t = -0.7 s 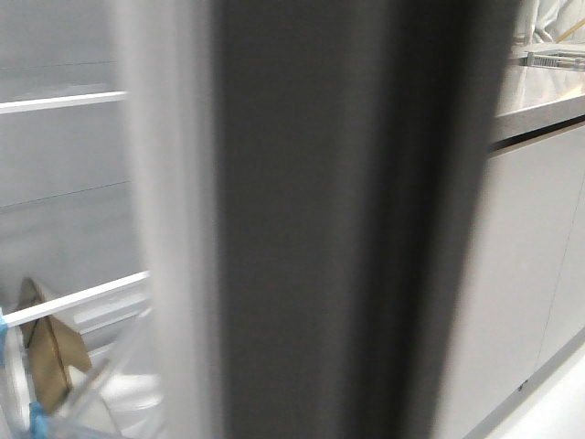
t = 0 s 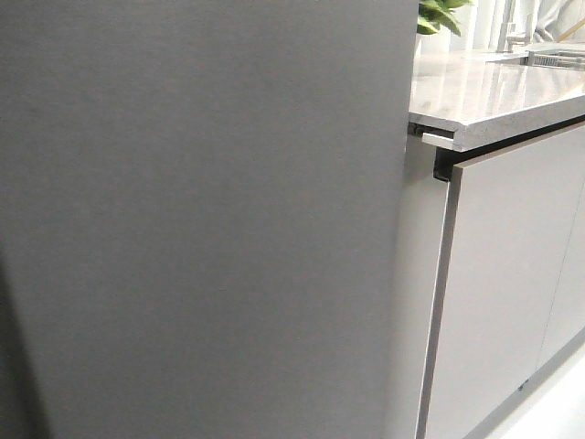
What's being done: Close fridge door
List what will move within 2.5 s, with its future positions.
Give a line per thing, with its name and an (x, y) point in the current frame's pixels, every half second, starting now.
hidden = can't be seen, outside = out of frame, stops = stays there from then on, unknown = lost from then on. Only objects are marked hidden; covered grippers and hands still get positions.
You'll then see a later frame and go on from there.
dark gray fridge door: (203, 216) (194, 216) (189, 216) stops

